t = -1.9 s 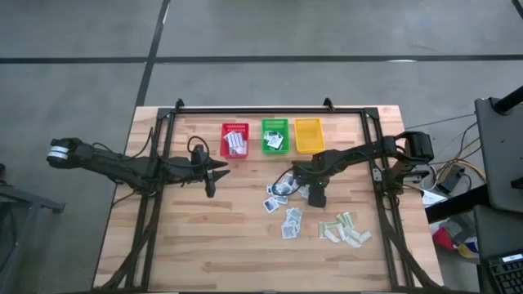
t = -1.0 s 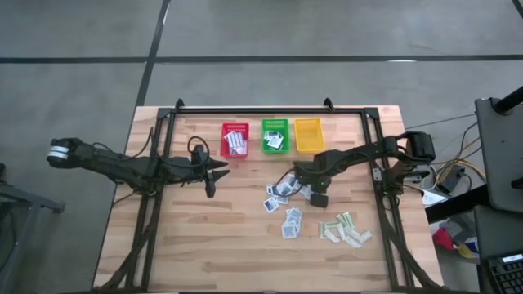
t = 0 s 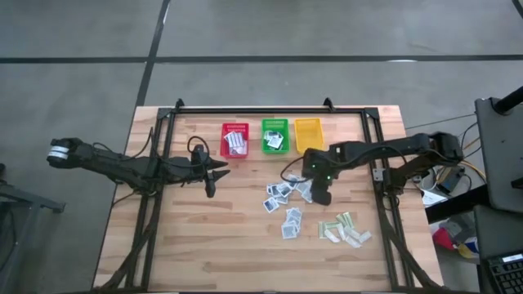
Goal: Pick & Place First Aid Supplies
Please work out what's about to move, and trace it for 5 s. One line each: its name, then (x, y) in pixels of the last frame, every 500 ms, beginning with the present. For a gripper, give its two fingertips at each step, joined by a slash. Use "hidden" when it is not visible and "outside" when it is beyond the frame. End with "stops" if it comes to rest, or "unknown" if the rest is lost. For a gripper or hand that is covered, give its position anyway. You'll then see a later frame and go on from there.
small square white wipe packet: (308, 195) hidden hidden hidden hidden hidden hidden hidden hidden (274, 132) hidden
robot's right gripper: (311, 192)/(311, 192) (314, 203)/(313, 198) (316, 204)/(313, 199) (312, 206)/(309, 200) (313, 204)/(309, 199) (311, 200)/(310, 198) (310, 199)/(310, 199) (300, 198)/(300, 198) (282, 175)/(282, 175) (271, 137)/(271, 137) (267, 137)/(267, 137)

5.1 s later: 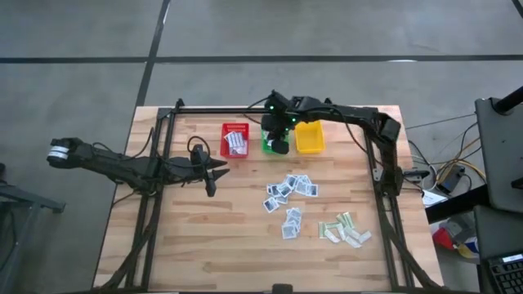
robot's right gripper: (267, 140)/(267, 140) (269, 137)/(269, 137) (272, 139)/(272, 139) (270, 141)/(270, 137) (291, 155)/(291, 152) (316, 178)/(316, 176) (325, 182)/(326, 180) (324, 182)/(324, 180) (318, 182)/(318, 178) (316, 186)/(317, 175) (317, 199)/(315, 186)

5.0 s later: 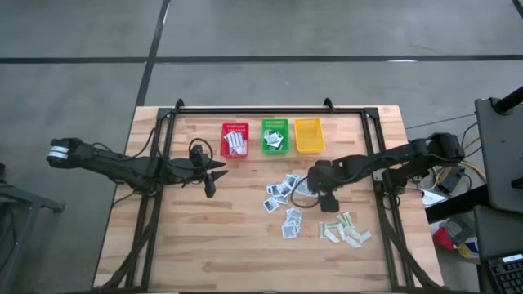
small square white wipe packet: (312, 190) hidden hidden hidden hidden (302, 187) (296, 170) (274, 131) hidden hidden hidden
robot's right gripper: (317, 199)/(315, 186) (318, 201)/(316, 190) (317, 199)/(316, 190) (316, 196)/(316, 193) (322, 194)/(322, 194) (305, 190)/(305, 190) (292, 174)/(292, 174) (275, 128)/(275, 128) (274, 138)/(274, 138) (277, 139)/(277, 139) (276, 140)/(276, 134)

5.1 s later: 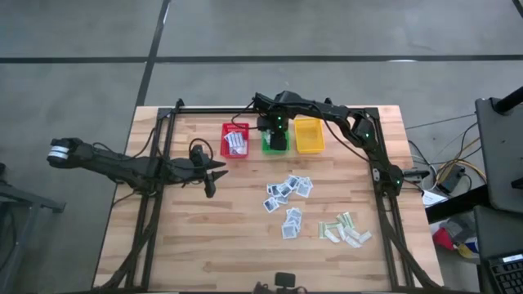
robot's right gripper: (276, 140)/(276, 133) (287, 154)/(287, 147) (299, 177)/(298, 171) (307, 190)/(307, 184) (308, 196)/(306, 191) (309, 192)/(305, 187) (310, 193)/(306, 188) (311, 198)/(305, 192) (308, 199)/(303, 193) (306, 197)/(303, 194) (299, 192)/(298, 191)

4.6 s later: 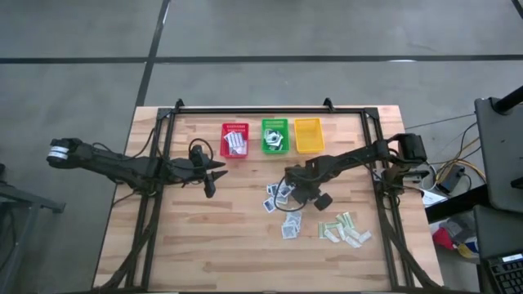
robot's right gripper: (305, 196)/(304, 194) (297, 190)/(297, 190) (301, 193)/(301, 193) (303, 201)/(298, 195) (304, 201)/(300, 196) (303, 199)/(299, 194) (301, 198)/(297, 193) (301, 197)/(298, 193) (302, 194)/(301, 193) (297, 187)/(297, 187) (278, 153)/(278, 153)

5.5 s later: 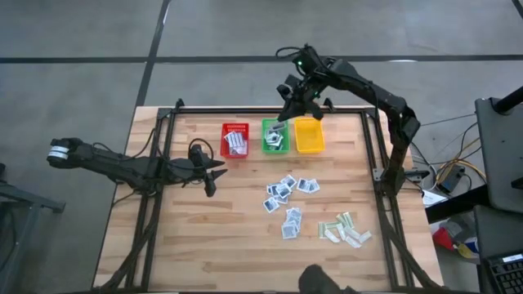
small square white wipe packet: (278, 127) (277, 128) (273, 136) stops
robot's right gripper: (279, 120)/(279, 120) (275, 118)/(275, 118) (269, 133)/(269, 133) (271, 135)/(271, 134) (271, 135)/(271, 135) (271, 136)/(272, 135) (270, 136)/(271, 131) (291, 164)/(291, 162) (307, 191)/(307, 191) (318, 193)/(318, 192) (312, 188)/(312, 183)

